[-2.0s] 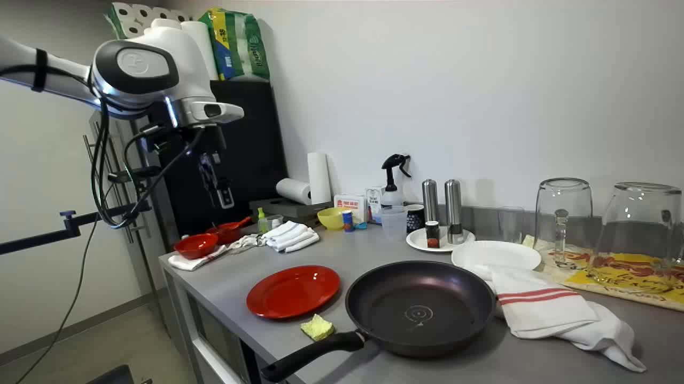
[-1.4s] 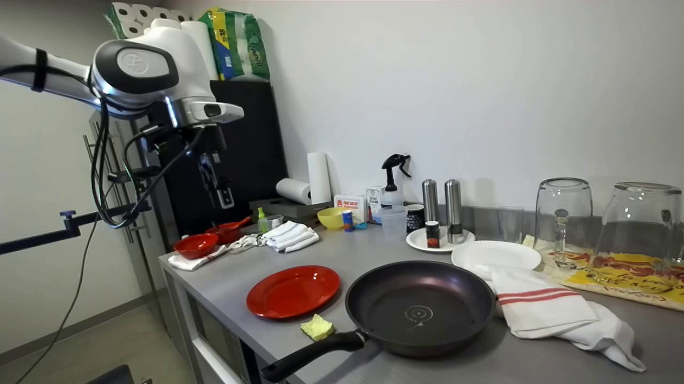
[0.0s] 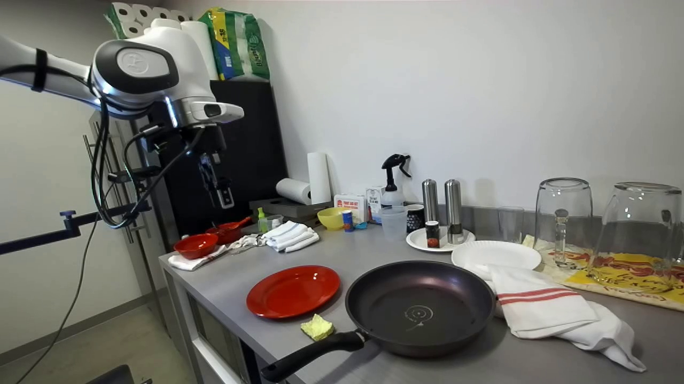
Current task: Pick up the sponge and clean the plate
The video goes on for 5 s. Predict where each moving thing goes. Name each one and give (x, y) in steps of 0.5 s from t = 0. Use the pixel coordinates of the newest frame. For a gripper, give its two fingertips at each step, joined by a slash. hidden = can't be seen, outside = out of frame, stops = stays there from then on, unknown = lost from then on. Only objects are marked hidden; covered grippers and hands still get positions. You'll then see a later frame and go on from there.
gripper: (231, 207)/(223, 207) (231, 207)/(223, 207) (231, 207)/(223, 207) (234, 209)/(226, 208) (251, 235)/(244, 232) (246, 267)/(245, 258) (260, 279)/(260, 267) (276, 289)/(274, 275) (286, 309)/(283, 295) (288, 330)/(288, 313) (292, 340)/(294, 321)

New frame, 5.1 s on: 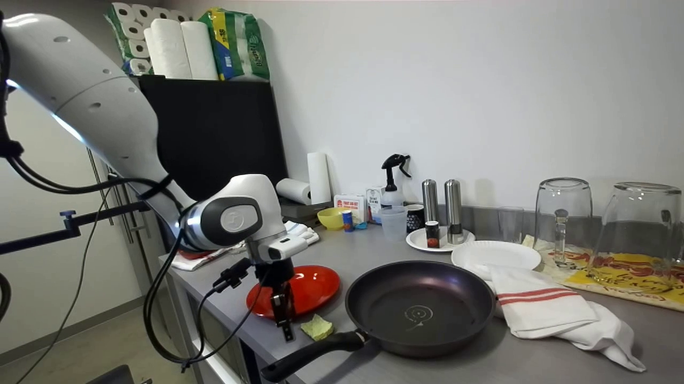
gripper: (293, 340)/(295, 321) (297, 342)/(300, 322) (296, 342)/(301, 322) (296, 342)/(301, 323) (296, 343)/(301, 323) (300, 340)/(306, 319) (309, 336)/(303, 319) (323, 333)/(312, 317) (322, 337)/(311, 319) (328, 333)/(319, 320) (331, 331)/(321, 317)

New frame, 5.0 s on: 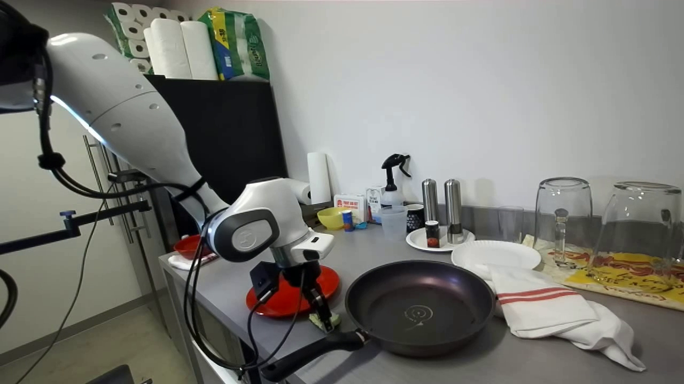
yellow-green sponge: (325, 320) (330, 286) (321, 272) (310, 273) (298, 278) (287, 282) (284, 286) (290, 283) (303, 273) (296, 268) (295, 275)
gripper: (331, 331)/(321, 317) (336, 293)/(326, 284) (329, 277)/(321, 268) (313, 274)/(307, 265) (300, 288)/(296, 279) (290, 290)/(286, 282) (286, 293)/(280, 287) (295, 293)/(289, 287) (307, 280)/(302, 273) (299, 274)/(294, 268) (298, 281)/(293, 276)

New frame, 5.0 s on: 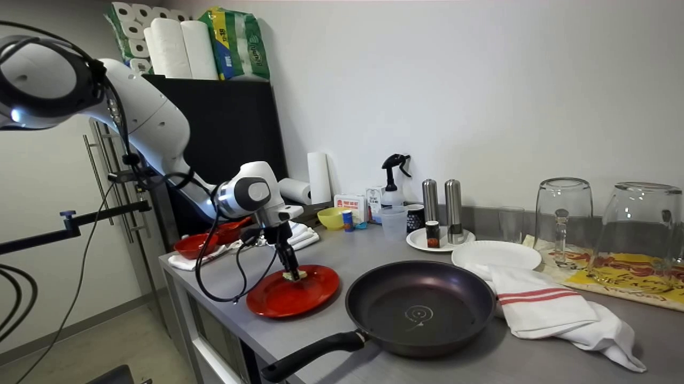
yellow-green sponge: (295, 275) (306, 267) (318, 260) (336, 265) stops
gripper: (298, 281)/(293, 276) (302, 274)/(298, 268) (317, 242)/(313, 229) (341, 226)/(337, 210) (323, 258)/(322, 243) (308, 269)/(308, 254) (308, 268)/(307, 254) (308, 267)/(306, 253) (305, 266)/(294, 257) (308, 263)/(290, 260) (309, 262)/(290, 260)

